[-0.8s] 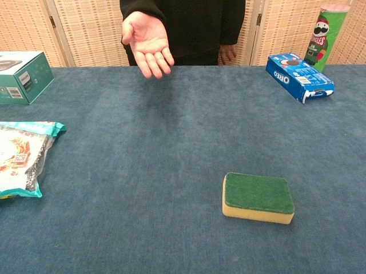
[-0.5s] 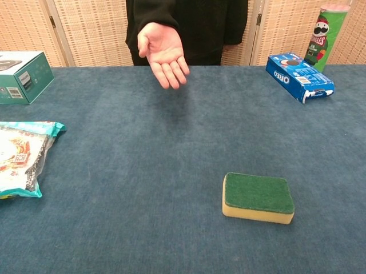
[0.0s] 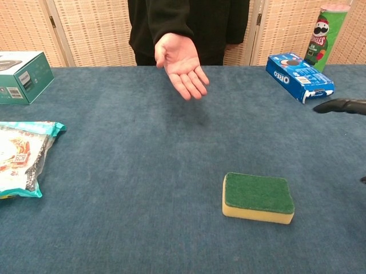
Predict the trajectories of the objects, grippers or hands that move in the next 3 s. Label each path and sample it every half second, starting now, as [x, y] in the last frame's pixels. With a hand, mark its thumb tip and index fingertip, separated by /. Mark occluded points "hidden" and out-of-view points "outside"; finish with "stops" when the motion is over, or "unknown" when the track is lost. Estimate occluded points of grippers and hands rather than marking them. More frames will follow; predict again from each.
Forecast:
green and yellow sponge: [258, 197] [258, 197] [260, 200] [262, 202] stops
human hand on the left: [159, 66]/[188, 99] [158, 70]/[189, 104] [156, 70]/[188, 104] [153, 70]/[187, 104] [144, 67]/[179, 102] [125, 61]/[158, 96] [113, 56]/[147, 92]
right robot hand: [361, 180]/[314, 109] [284, 212]/[240, 146] [277, 206]/[239, 163] [282, 188]/[248, 154] [326, 134]/[286, 67] outside outside

